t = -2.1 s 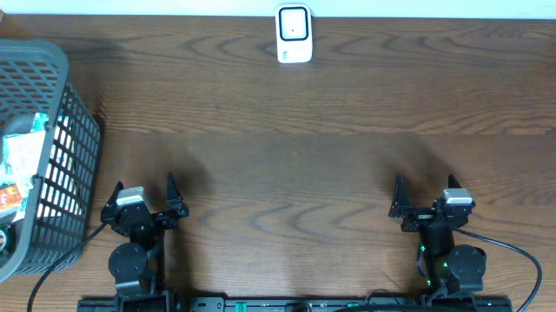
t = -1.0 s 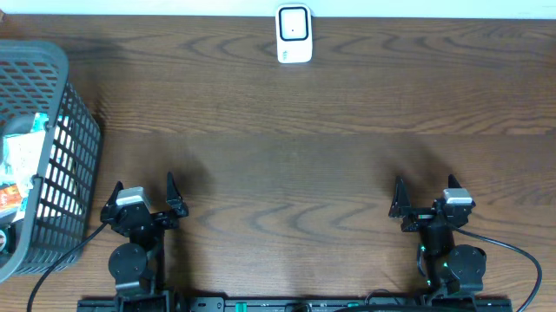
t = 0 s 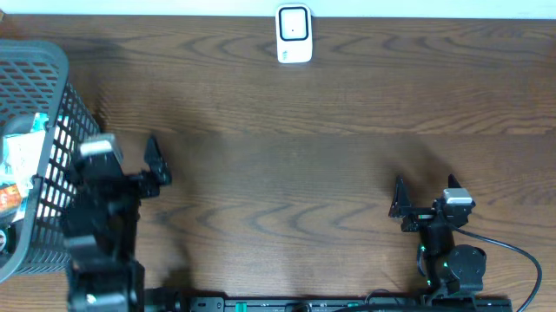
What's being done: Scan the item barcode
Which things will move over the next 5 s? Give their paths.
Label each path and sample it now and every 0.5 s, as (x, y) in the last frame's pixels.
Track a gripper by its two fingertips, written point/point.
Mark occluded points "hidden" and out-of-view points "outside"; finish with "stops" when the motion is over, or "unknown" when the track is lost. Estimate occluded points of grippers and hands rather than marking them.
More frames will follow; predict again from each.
white snack bag with blue edges: (28, 165) hidden hidden (28, 165) (28, 165) (28, 165) (28, 165) (27, 165) (26, 165) (12, 156) (22, 140)
left gripper: (89, 144)/(152, 133) (78, 98)/(144, 103) (67, 52)/(136, 72) outside outside (4, 173)/(31, 175) (6, 173)/(31, 175) (9, 175)/(29, 177) (14, 179)/(24, 180) (0, 169)/(7, 172) (1, 110)/(13, 109)

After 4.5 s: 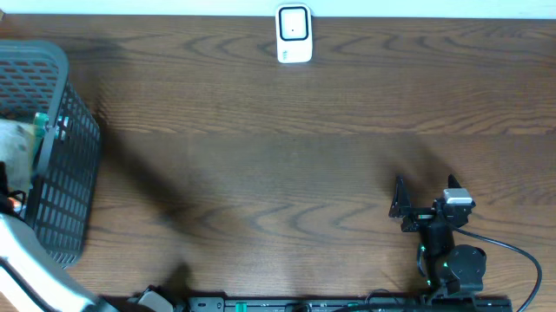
white snack bag with blue edges: (12, 156) (22, 140) (31, 131) (33, 149) (28, 149) (28, 148) (27, 146) (20, 135) (30, 96) (138, 89) (271, 125)
left gripper: (0, 169)/(7, 172) (1, 110)/(13, 109) (10, 61)/(29, 58) (45, 57)/(76, 52) outside (5, 141)/(31, 141) (13, 138)/(35, 138) (17, 139)/(30, 140) outside (120, 97)/(132, 102) (252, 116)/(259, 128)

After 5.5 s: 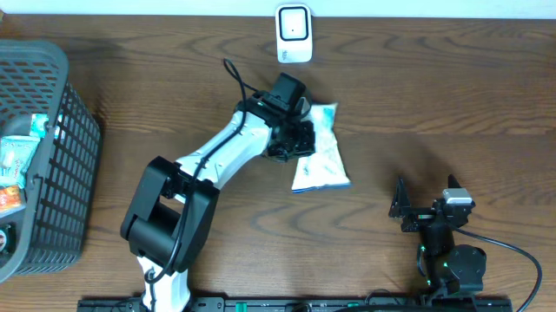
small teal tissue pack: (43, 125) (43, 125) hidden (43, 125) hidden hidden hidden hidden (54, 68) (198, 121) (269, 152)
left gripper: (309, 132)/(311, 146) (240, 71)/(258, 87) (53, 58)/(80, 65) (6, 105)/(22, 113) (30, 115)/(42, 137) (34, 114)/(42, 136) (32, 112)/(40, 128) (21, 102)/(34, 115) (37, 84)/(65, 95) (192, 113)/(199, 135) (267, 132)/(268, 154)

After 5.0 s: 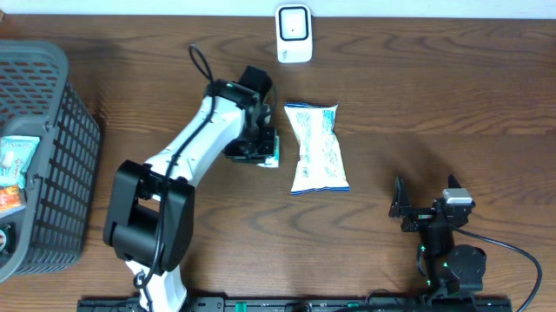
mint green wipes pouch: (17, 160) (17, 160) (17, 160) (17, 160) (17, 160) hidden hidden hidden hidden (36, 151) (36, 151)
left gripper: (270, 135)/(270, 157) (230, 87)/(238, 115) (58, 76)/(69, 90) (11, 100)/(24, 117) (21, 124)/(36, 148) (23, 132)/(36, 154) (25, 136)/(34, 154) (26, 140)/(33, 153) outside (6, 104)/(23, 118) (25, 125)/(40, 151)

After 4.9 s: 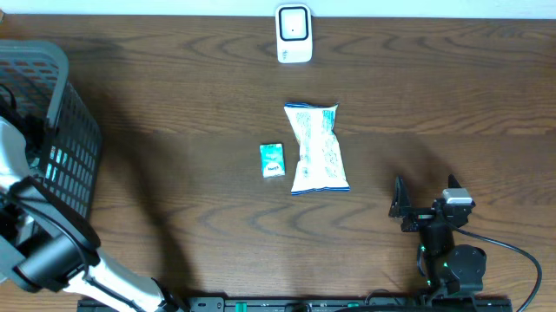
mint green wipes pouch: (36, 151) (36, 151) (36, 151) hidden (23, 132) (11, 83) (183, 130) (232, 157) (235, 162) stops
left gripper: (24, 123)/(40, 149) (28, 134)/(42, 158) (29, 137)/(41, 157) (31, 140)/(37, 151) (22, 121)/(31, 132) (8, 86)/(21, 93) (183, 123)/(187, 136) (240, 135)/(243, 151) (155, 110)/(170, 132) (11, 108)/(40, 125) (3, 162)/(24, 173)

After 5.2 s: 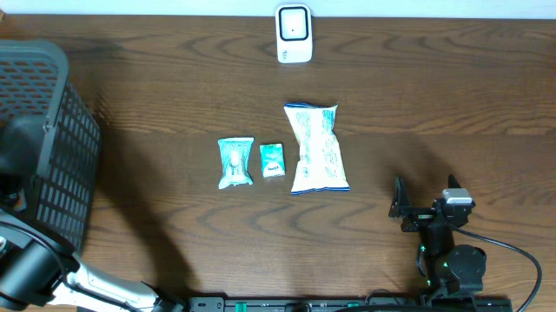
small orange tissue pack: (9, 200) hidden hidden hidden (163, 89) (297, 128) (346, 147) (359, 167) stops
left gripper: (0, 184)/(17, 192) (2, 189)/(16, 199) (0, 180)/(7, 192) (50, 116)/(69, 128) (153, 91)/(171, 108) (295, 118)/(295, 143) (347, 136)/(343, 161) (361, 154)/(358, 179) outside outside outside

